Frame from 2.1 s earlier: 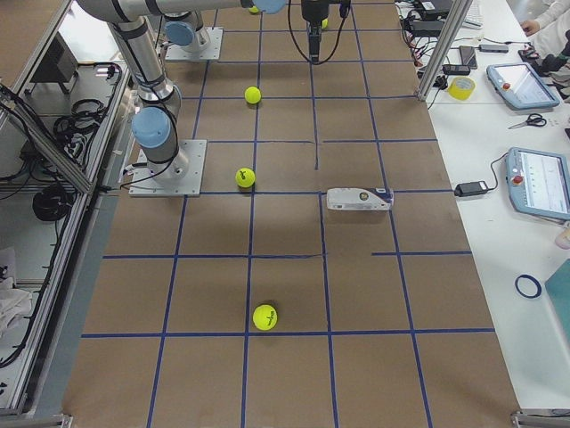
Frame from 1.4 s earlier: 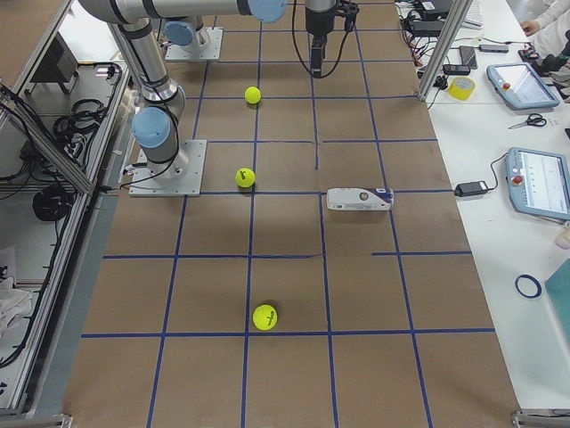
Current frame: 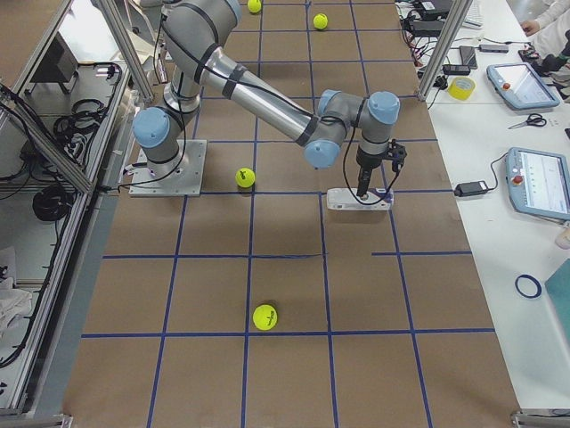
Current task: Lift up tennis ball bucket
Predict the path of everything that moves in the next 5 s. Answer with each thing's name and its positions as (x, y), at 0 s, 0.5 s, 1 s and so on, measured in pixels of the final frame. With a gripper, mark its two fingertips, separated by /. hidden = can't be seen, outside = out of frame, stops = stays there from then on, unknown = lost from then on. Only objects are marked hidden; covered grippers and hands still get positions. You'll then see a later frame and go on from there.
white tennis ball can: (360, 199) (360, 199) (360, 198) (360, 198) (361, 197) (363, 187) (366, 168) (355, 130) (343, 96) (331, 82) (323, 76)
robot's right gripper: (365, 179)/(362, 199) (364, 186)/(360, 206) (364, 189)/(363, 210) (362, 191)/(362, 211) (360, 193)/(363, 211) (363, 188)/(366, 205) (364, 152)/(372, 167) (354, 115)/(365, 126) (334, 92)/(348, 100) (318, 79)/(333, 83) (316, 77)/(332, 78)

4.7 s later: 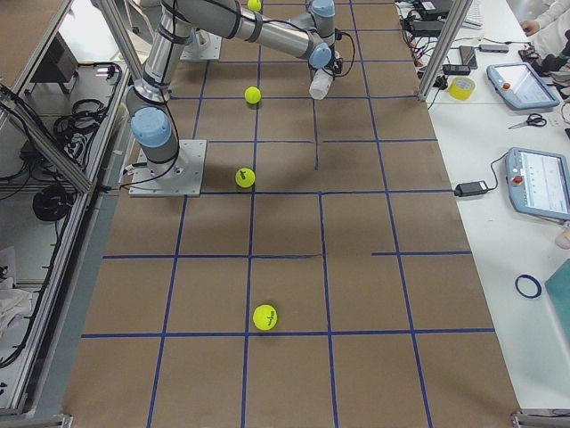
white tennis ball can: (325, 77) (321, 75) (318, 73) (312, 73) (306, 73) stops
robot's left gripper: outside outside outside outside outside outside outside outside outside (311, 9)/(312, 17) (313, 36)/(314, 38)
robot's right gripper: (317, 77)/(333, 79) (314, 76)/(330, 76) (308, 69)/(327, 70) (304, 66)/(323, 68) (310, 57)/(330, 60) (320, 60)/(340, 66) (332, 69)/(349, 81) (335, 70)/(347, 84) (340, 72)/(347, 88) (331, 68)/(333, 85) (314, 53)/(313, 70)

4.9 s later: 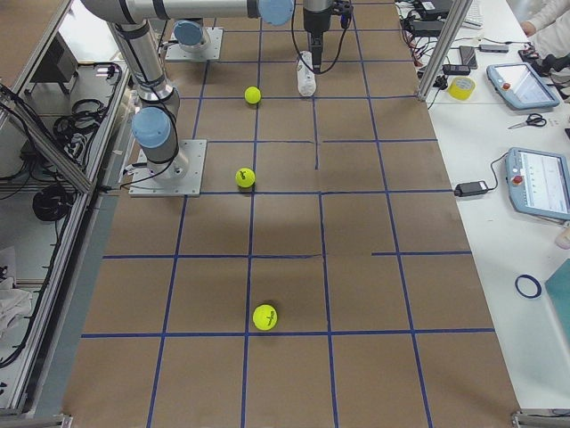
white tennis ball can: (306, 73) (306, 73) (306, 74) (308, 72) (311, 68) (319, 53) (326, 44) (331, 44) (333, 47) (336, 50) (338, 51)
robot's left gripper: (312, 30)/(314, 33) (310, 48)/(312, 48) (306, 56)/(309, 56) (306, 59)/(307, 59) (314, 49)/(314, 49) (325, 28)/(325, 28) (329, 25)/(329, 25) (336, 32)/(336, 32) (339, 40)/(339, 40) (338, 39)/(342, 45) (338, 16)/(345, 28)

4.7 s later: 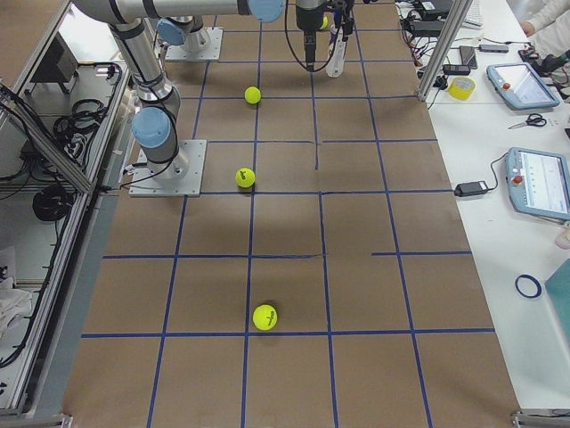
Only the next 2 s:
robot's left gripper: (337, 32)/(344, 42) (335, 3)/(341, 15) outside/(311, 6) outside outside

